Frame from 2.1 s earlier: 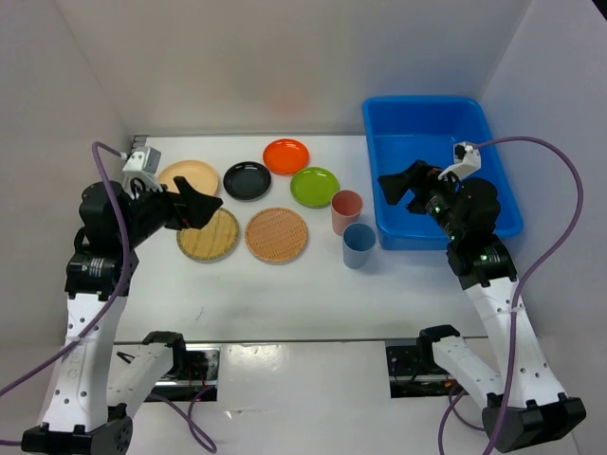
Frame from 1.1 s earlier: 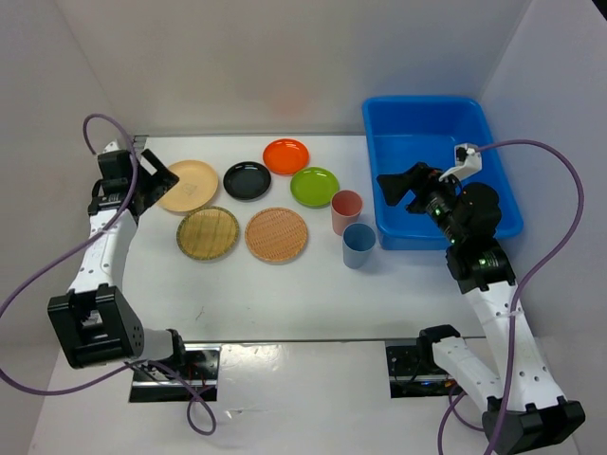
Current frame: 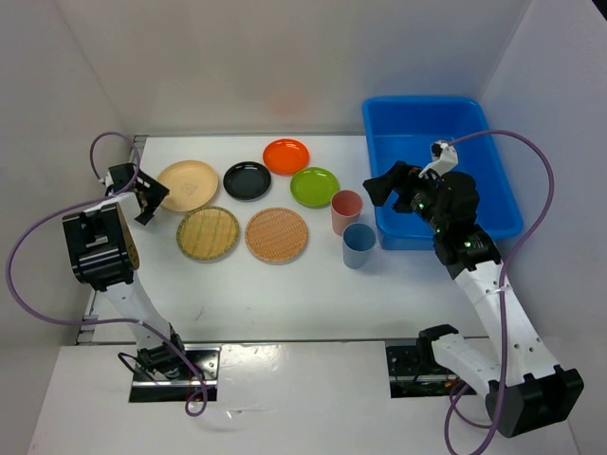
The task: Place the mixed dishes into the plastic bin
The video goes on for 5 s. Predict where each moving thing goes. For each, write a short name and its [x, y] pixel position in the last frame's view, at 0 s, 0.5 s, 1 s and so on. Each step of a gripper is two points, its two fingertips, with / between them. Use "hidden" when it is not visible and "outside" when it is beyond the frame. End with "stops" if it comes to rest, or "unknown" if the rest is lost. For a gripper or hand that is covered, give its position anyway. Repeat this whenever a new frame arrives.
smooth beige plate: [187, 186] [187, 185] [191, 182] [203, 168] [267, 185] [289, 202] [290, 203] [306, 192] [369, 158] [425, 141] [425, 153]
robot's left gripper: [152, 214]/[166, 194] [162, 203]/[169, 194] [165, 198]/[165, 198] [148, 145]/[148, 145] [231, 173]/[231, 173] [253, 189]/[253, 189] [256, 189]/[256, 189] [250, 186]/[263, 188] [225, 169]/[253, 172] [223, 202]/[247, 195] [223, 201]/[246, 194]
robot's right gripper: [366, 181]/[393, 185] [365, 179]/[394, 184] [368, 180]/[396, 183] [355, 176]/[381, 175] [328, 173]/[352, 170] [313, 188]/[337, 186] [308, 193]/[332, 190] [311, 190]/[314, 189] [407, 150]/[411, 152] [445, 163]/[446, 167] [445, 161]/[446, 165]

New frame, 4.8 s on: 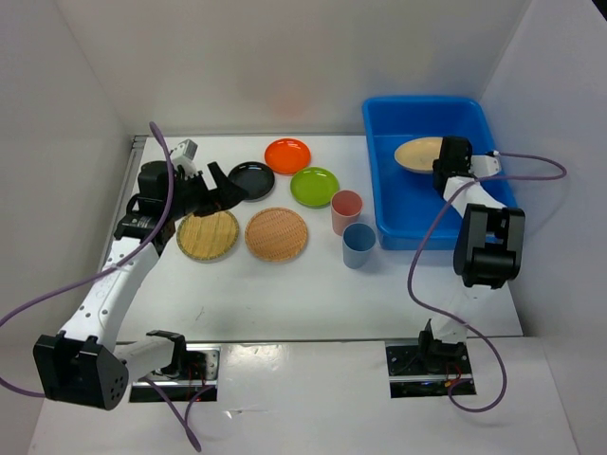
yellow bamboo plate with green rim: [208, 233] [208, 233] [208, 233] [208, 233] [208, 233] [208, 233] [215, 219] [214, 220] [208, 213] [218, 189] [235, 183]
robot's left gripper: [224, 199]/[247, 192] [223, 202]/[246, 195] [211, 212]/[236, 202] [179, 223]/[201, 202] [174, 258]/[189, 231] [186, 265]/[196, 240] [197, 237]/[197, 237] [194, 232]/[194, 232] [186, 222]/[186, 222] [188, 190]/[188, 190] [205, 191]/[205, 191]
robot's right gripper: [445, 166]/[446, 170] [442, 162]/[442, 167] [435, 150]/[443, 176] [420, 156]/[438, 180] [396, 123]/[418, 140] [387, 124]/[411, 135] [377, 129]/[401, 135] [312, 159]/[331, 159] [268, 173]/[287, 173] [262, 176]/[280, 175] [258, 178]/[275, 178]

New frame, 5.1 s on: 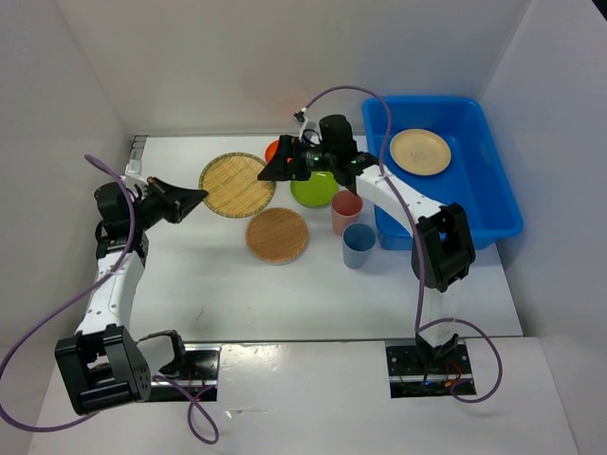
yellow bamboo plate with green rim: [237, 185] [241, 186] [271, 163] [377, 116] [421, 147] [424, 155] [422, 146] [420, 155] stops
robot's left gripper: [206, 192]/[206, 192] [211, 192]/[211, 192] [204, 197]/[213, 181] [208, 214]/[222, 197] [222, 221]/[240, 207] [230, 227]/[249, 214] [235, 230]/[254, 218] [237, 234]/[258, 223] [241, 236]/[262, 225] [255, 238]/[261, 234] [249, 223]/[249, 223]
robot's right gripper: [258, 178]/[274, 178] [261, 178]/[262, 179] [275, 162]/[276, 162] [417, 109]/[417, 110] [438, 155]/[438, 156] [435, 165]/[435, 165] [434, 150]/[434, 153] [430, 149]/[441, 173] [433, 127]/[448, 151] [365, 137]/[387, 152] [346, 141]/[368, 148]

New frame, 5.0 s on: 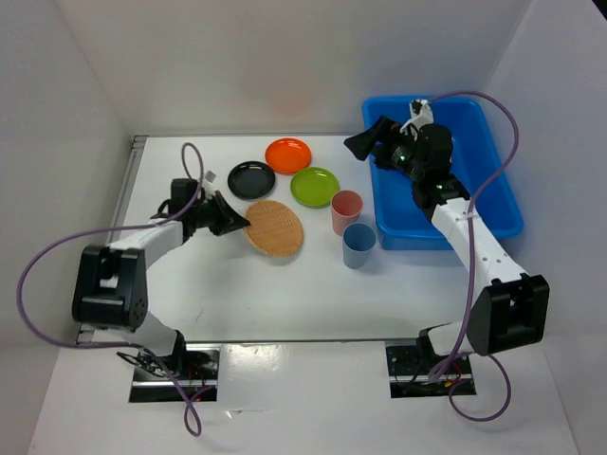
brown wicker plate: [273, 228] [267, 192] [267, 188] [280, 178] [353, 116] [413, 129] [417, 147] [417, 157] stops
black plate: [250, 180] hidden [250, 180] [250, 180] [250, 180] [250, 180] [250, 180] [250, 180] [251, 180] [256, 178] [246, 151]
robot's left gripper: [248, 223]/[248, 223] [232, 179]/[232, 179] [237, 184]/[237, 184] [235, 189]/[240, 185] [213, 196]/[228, 179] [217, 203]/[230, 185] [218, 204]/[231, 186] [222, 200]/[236, 183] [231, 194]/[242, 178] [240, 191]/[240, 191] [225, 174]/[225, 174]
robot's right gripper: [346, 141]/[368, 148] [314, 155]/[330, 153] [281, 183]/[290, 179] [284, 180]/[285, 180] [369, 117]/[370, 118] [424, 139]/[424, 140] [429, 167]/[430, 168] [422, 147]/[425, 173] [413, 124]/[425, 150] [376, 122]/[395, 140] [310, 130]/[331, 132]

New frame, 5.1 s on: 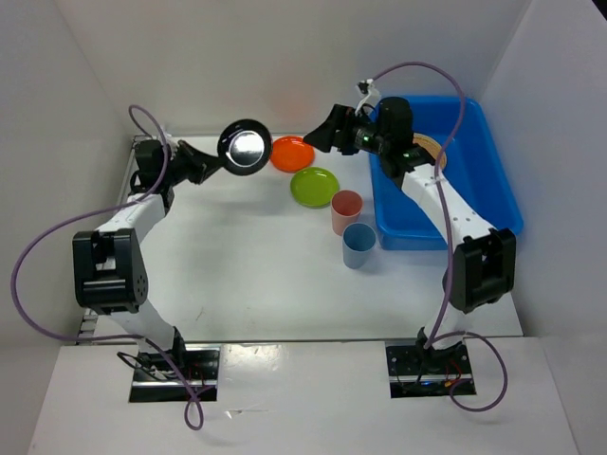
black plate: [245, 147] [257, 153] [265, 164] [315, 136] [403, 128] [418, 156] stops
robot's left gripper: [226, 161]/[226, 161] [238, 166]/[238, 166] [244, 173]/[244, 173] [230, 174]/[243, 163] [246, 175]/[259, 161] [250, 174]/[262, 159] [251, 169]/[263, 154] [255, 170]/[266, 153] [278, 167]/[290, 152] [278, 164]/[283, 156] [276, 173]/[276, 173]
robot's right gripper: [304, 139]/[325, 140] [275, 153]/[294, 151] [274, 159]/[275, 159] [317, 133]/[319, 134] [419, 126]/[420, 128] [428, 160]/[429, 162] [416, 140]/[430, 163] [419, 148]/[440, 171] [415, 144]/[437, 165] [420, 134]/[443, 155] [394, 129]/[418, 142]

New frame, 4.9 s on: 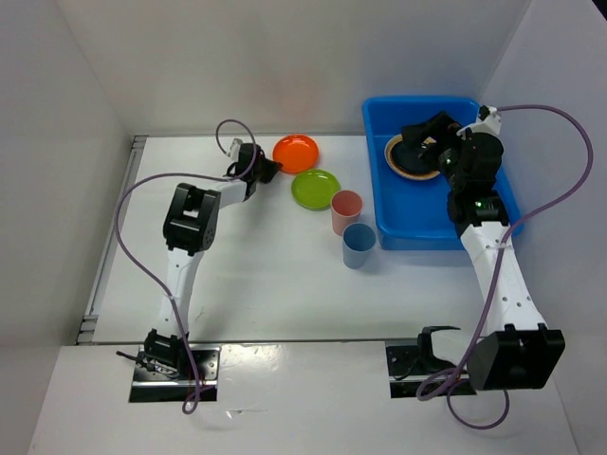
orange plate: [295, 154] [284, 125] [300, 148] [306, 154] [315, 156] [368, 132] [421, 135] [415, 151] stops
green plate: [316, 189] [321, 199] [322, 199] [322, 199] [322, 199] [322, 199] [322, 199] [322, 199] [323, 199] [327, 198] [329, 198]
robot's left gripper: [279, 166]/[279, 166] [263, 140]/[263, 140] [277, 151]/[277, 151] [283, 156]/[283, 156] [285, 159]/[287, 158] [261, 172]/[280, 162] [265, 208]/[284, 197] [269, 199]/[289, 189] [279, 206]/[298, 195] [293, 201]/[311, 190] [307, 204]/[307, 204]
robot's right gripper: [404, 127]/[428, 143] [364, 143]/[385, 148] [331, 140]/[351, 142] [319, 151]/[339, 154] [325, 146]/[325, 146] [390, 125]/[391, 125] [441, 143]/[441, 144] [433, 158]/[433, 159] [425, 140]/[439, 164] [406, 132]/[423, 157] [393, 123]/[413, 143]

